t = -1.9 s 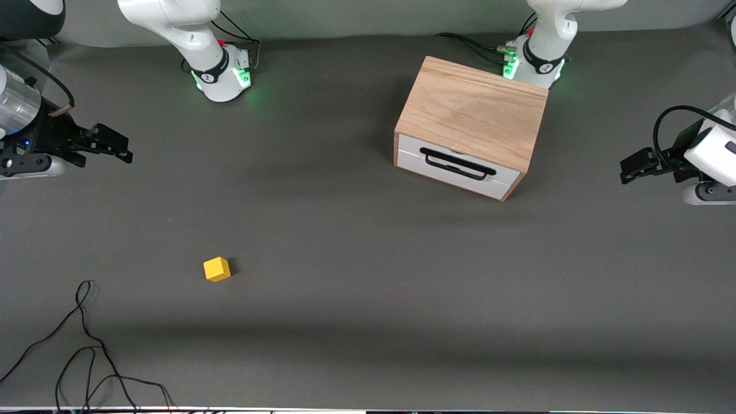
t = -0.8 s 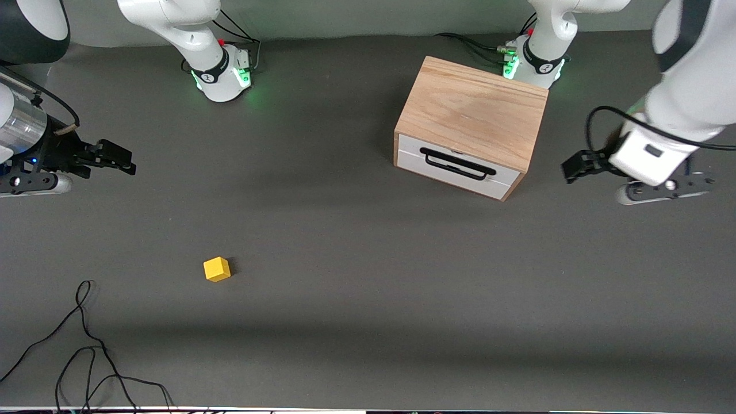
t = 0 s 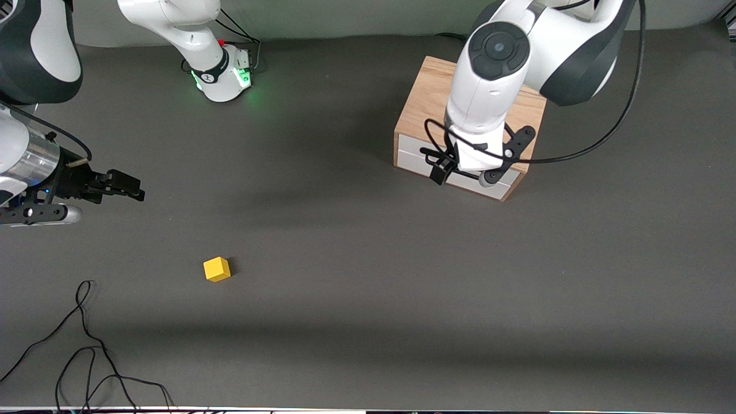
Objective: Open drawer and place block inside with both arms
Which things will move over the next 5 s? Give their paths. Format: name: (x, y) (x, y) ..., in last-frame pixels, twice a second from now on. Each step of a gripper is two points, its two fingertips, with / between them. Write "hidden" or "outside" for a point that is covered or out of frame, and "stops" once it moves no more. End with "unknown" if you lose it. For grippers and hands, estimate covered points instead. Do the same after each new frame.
white-fronted wooden drawer: (468, 135) (468, 135) (468, 135) (468, 135) (468, 135) (468, 135) (468, 135) (468, 135) (467, 138) (463, 147) (459, 158)
robot's left gripper: (443, 178)/(468, 148) (452, 174)/(470, 139) (456, 176)/(470, 140) (450, 194)/(460, 160) (447, 200)/(457, 167) (447, 197)/(457, 166) (444, 196)/(454, 166) (444, 199)/(455, 169) (442, 204)/(454, 174) (437, 218)/(449, 188) (433, 228)/(445, 197)
robot's right gripper: (103, 200)/(142, 198) (109, 213)/(147, 211) (113, 215)/(151, 213) (114, 216)/(152, 214) (117, 219)/(155, 217) (119, 221)/(157, 219) (124, 224)/(161, 222) (139, 242)/(174, 240) (155, 250)/(190, 245) (163, 258)/(197, 251) (172, 263)/(205, 253)

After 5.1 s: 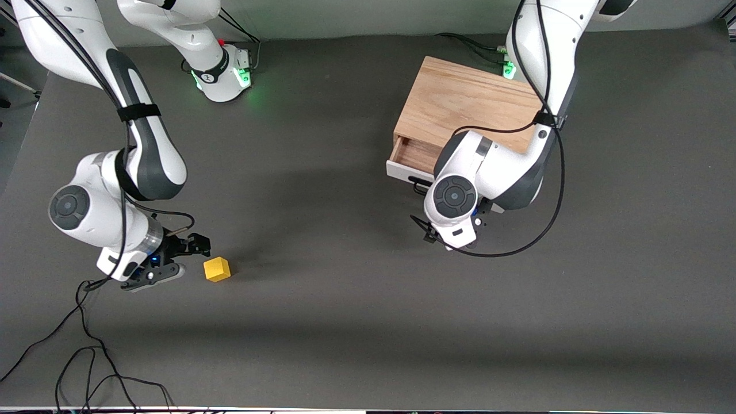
yellow block: (216, 269) (216, 269) (216, 269) (216, 269) (216, 269) (214, 275) (187, 260) (200, 218) (282, 188) (372, 170) (414, 167)
white-fronted wooden drawer: (459, 159) (455, 170) (452, 177) (446, 190) stops
robot's left gripper: (432, 229)/(444, 199) (429, 242)/(441, 211) (426, 251)/(438, 220) (418, 270)/(429, 239) (437, 289)/(449, 255) (517, 271)/(541, 238) (588, 227)/(628, 207) (624, 198)/(672, 194) (629, 173)/(678, 172) (634, 169)/(685, 169) (634, 167)/(684, 169)
robot's right gripper: (174, 264)/(207, 253) (187, 267)/(218, 256) (196, 268)/(226, 257) (200, 271)/(229, 262) (205, 272)/(228, 264) (206, 277)/(223, 271) (179, 262)/(199, 255) (188, 216)/(211, 214) (273, 182)/(297, 185) (364, 164)/(386, 167) (405, 166)/(425, 167)

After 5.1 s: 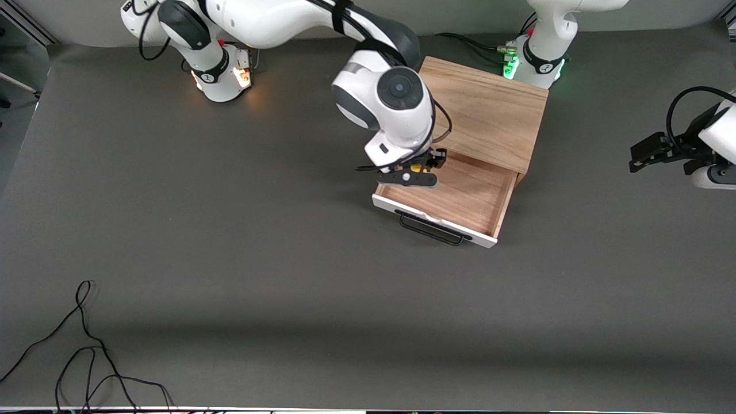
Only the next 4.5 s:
yellow block: (419, 167) (422, 177) (424, 181) stops
robot's right gripper: (406, 167)/(427, 169) (411, 175)/(430, 177) (412, 177)/(431, 180) (411, 177)/(438, 182) (410, 173)/(444, 178) (365, 188)/(402, 198) (248, 211)/(288, 219) (147, 208)/(188, 208) (112, 198)/(152, 198) (87, 180)/(129, 181)

